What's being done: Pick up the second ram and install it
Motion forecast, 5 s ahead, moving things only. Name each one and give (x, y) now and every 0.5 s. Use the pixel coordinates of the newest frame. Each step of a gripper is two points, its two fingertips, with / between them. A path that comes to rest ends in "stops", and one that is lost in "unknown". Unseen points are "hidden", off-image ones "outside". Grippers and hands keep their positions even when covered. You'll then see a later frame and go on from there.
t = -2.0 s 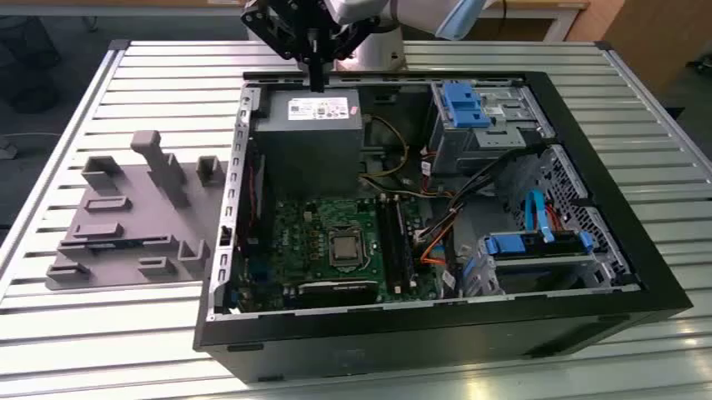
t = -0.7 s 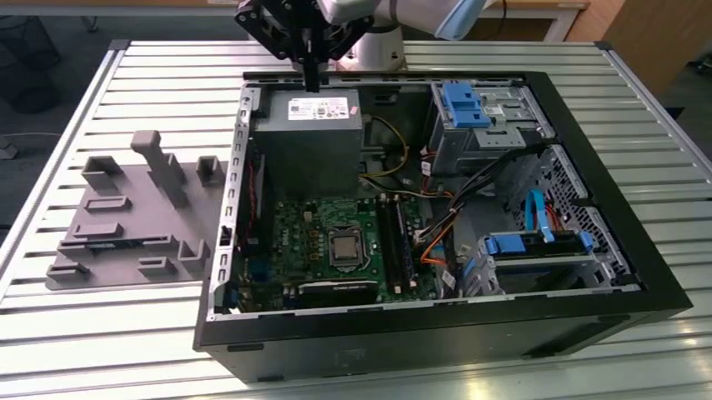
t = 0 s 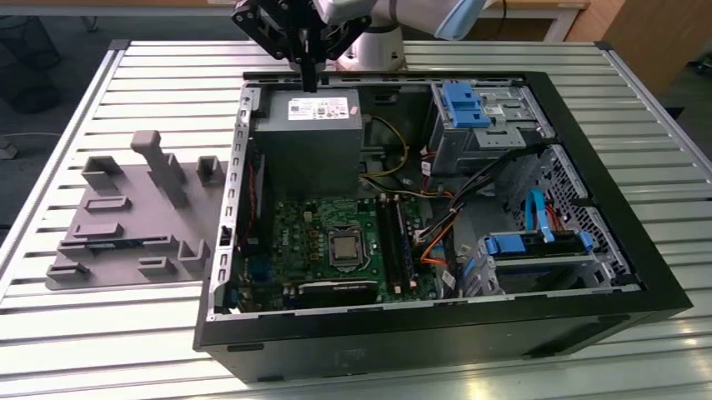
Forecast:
gripper: (311, 92)/(310, 92) (309, 92)/(308, 92) (307, 92)/(307, 92) (306, 92)/(305, 92) (304, 92)/(304, 92) (303, 92)/(302, 92) (301, 92)/(301, 92) (300, 92)/(299, 92) (296, 92)/(296, 92) stops

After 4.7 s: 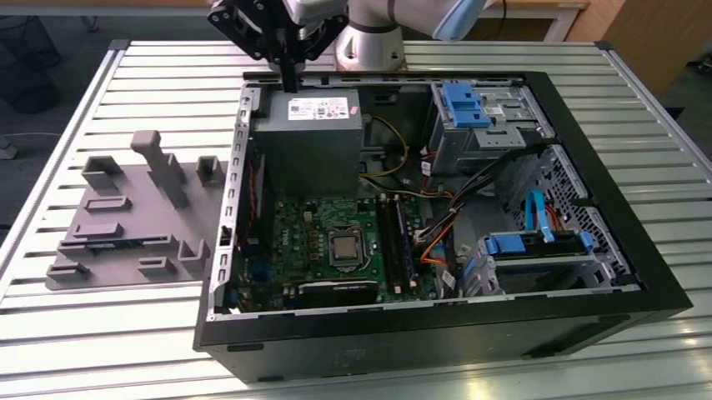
gripper: (292, 93)/(291, 93) (290, 93)/(289, 93) (288, 93)/(287, 93) (286, 93)/(285, 93) (284, 93)/(283, 93) (282, 93)/(281, 93) (280, 93)/(279, 93) (278, 93)/(278, 93) (276, 93)/(276, 93) stops

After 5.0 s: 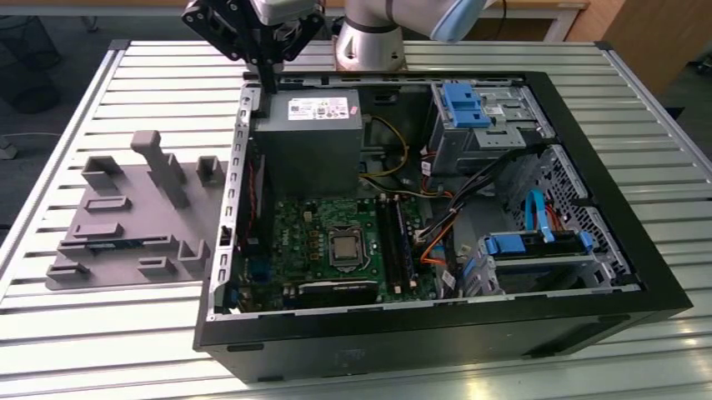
gripper: (272, 93)/(272, 93) (270, 93)/(270, 93) (269, 93)/(268, 93) (266, 94)/(266, 94) (265, 94)/(264, 94) (263, 94)/(263, 94) (262, 94)/(261, 94) (260, 94)/(259, 94) (258, 94)/(257, 94) (254, 94)/(253, 94) (250, 95)/(250, 95)

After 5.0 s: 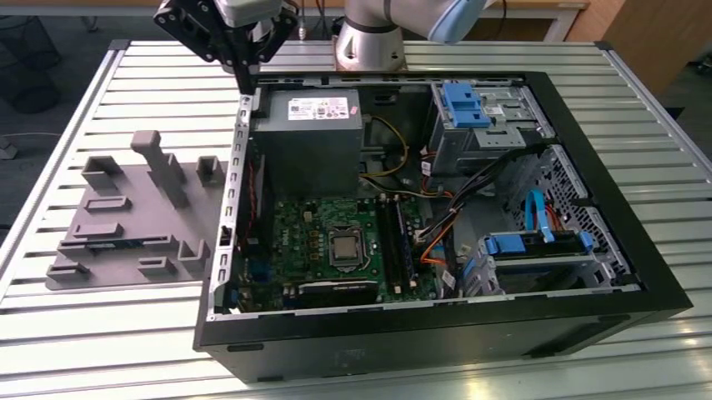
gripper: (250, 95)/(250, 95) (247, 95)/(247, 95) (246, 95)/(245, 95) (245, 95)/(245, 95) (243, 95)/(243, 95) (238, 95)/(237, 95) (231, 96)/(231, 96) (226, 99)/(225, 99) (221, 102)/(220, 102) stops

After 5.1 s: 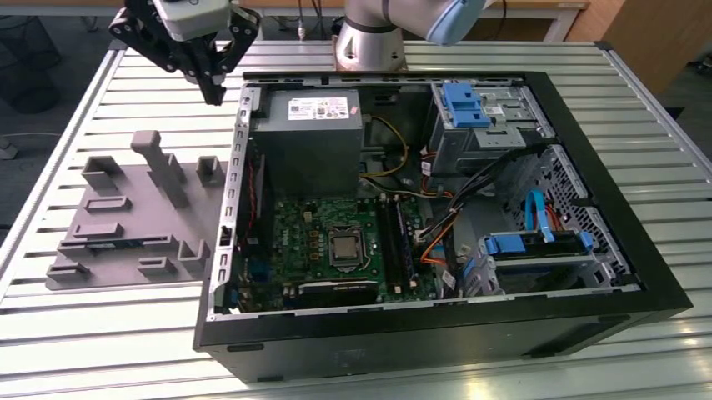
gripper: (218, 105)/(218, 105) (218, 105)/(217, 105) (217, 106)/(216, 106) (216, 108)/(215, 108) (215, 109)/(214, 109) (213, 110)/(213, 110) (213, 110)/(212, 110) (206, 111)/(206, 111) (197, 114)/(196, 114) (187, 119)/(186, 119) (170, 121)/(170, 121)

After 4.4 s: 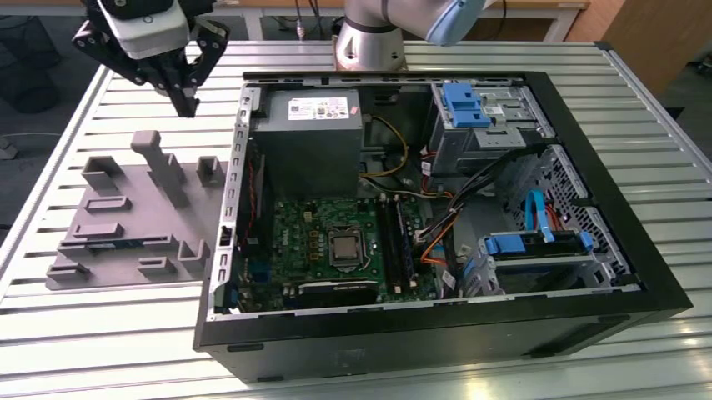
gripper: (189, 118)/(188, 118) (174, 120)/(173, 120) (158, 123)/(158, 123) (148, 127)/(148, 127) (146, 127)/(145, 127) (127, 128)/(127, 128) (114, 133)/(114, 133) (110, 137)/(110, 137) (110, 137)/(109, 137) (98, 141)/(98, 141) (90, 149)/(89, 149)

